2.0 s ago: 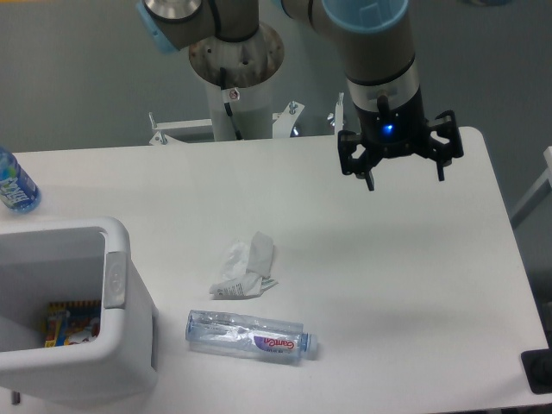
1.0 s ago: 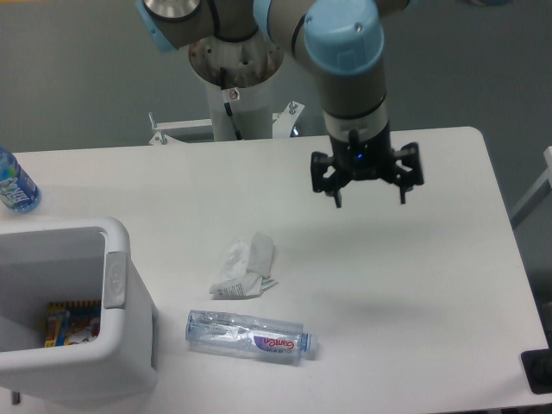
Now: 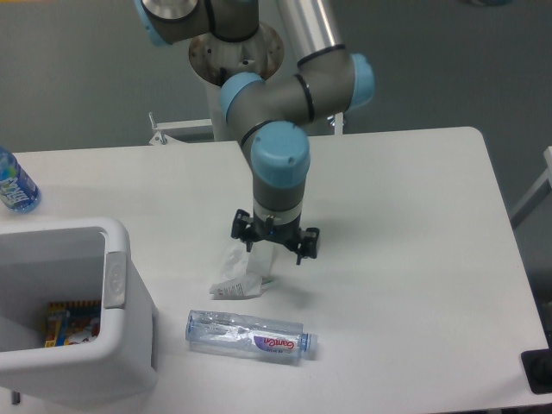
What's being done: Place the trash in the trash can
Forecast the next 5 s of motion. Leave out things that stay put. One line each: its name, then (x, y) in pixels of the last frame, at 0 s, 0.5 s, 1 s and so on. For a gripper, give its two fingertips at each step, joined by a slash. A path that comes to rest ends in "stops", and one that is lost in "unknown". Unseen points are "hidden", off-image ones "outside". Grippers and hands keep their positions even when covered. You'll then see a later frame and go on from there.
crumpled white wrapper: (246, 269) (245, 271) (248, 272) (257, 275) (251, 292) (164, 304) (28, 299) (17, 309) (67, 321) (66, 326) (66, 326)
gripper: (299, 259)/(253, 247) (281, 261)/(242, 250) (262, 258)/(262, 258) (283, 254)/(283, 254) (275, 269)/(275, 269) (197, 274)/(197, 274) (41, 269)/(41, 269) (25, 282)/(24, 282) (60, 271)/outside (195, 270)/(132, 292) (271, 288)/(233, 322)

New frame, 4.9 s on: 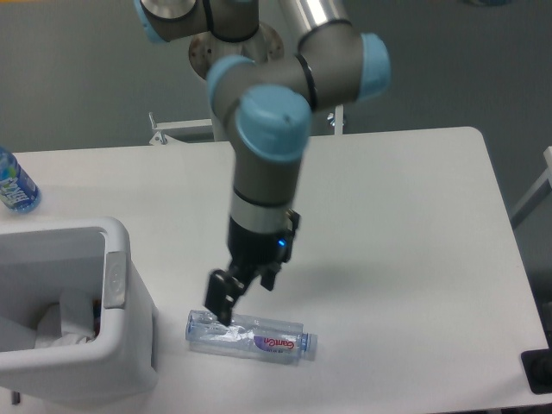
clear plastic bottle: (250, 337) (250, 337) (250, 337) (250, 337) (250, 337) (249, 337) (247, 320) (244, 315) (245, 312) (256, 309) (271, 307)
gripper: (267, 286)/(227, 319) (296, 308)/(267, 346) (303, 316)/(277, 354) (305, 318)/(281, 357) (306, 324)/(283, 362) (303, 329)/(284, 361) (298, 328)/(279, 358) (292, 330)/(276, 356) (291, 325)/(276, 349) (296, 329)/(282, 350) (319, 325)/(304, 347)

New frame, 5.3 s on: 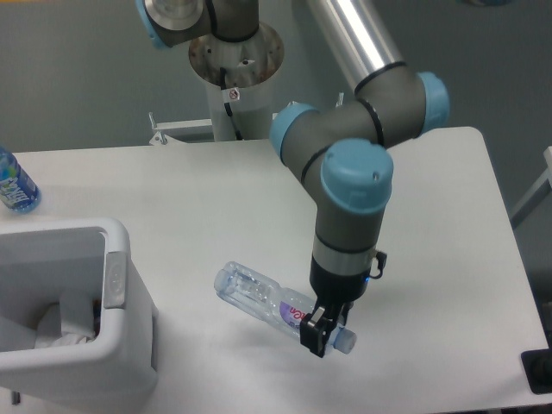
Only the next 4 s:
clear plastic bottle: (282, 306) (292, 298) (218, 291) (145, 284) (83, 288) (38, 306) (60, 316) (91, 319) (91, 319)
gripper: (337, 326)/(322, 348) (354, 313)/(334, 334) (342, 265)/(309, 279) (215, 278)/(164, 284) (83, 301)/(28, 301) (45, 335)/outside (66, 324)/outside (167, 317)/(77, 320) (354, 268)/(277, 285)

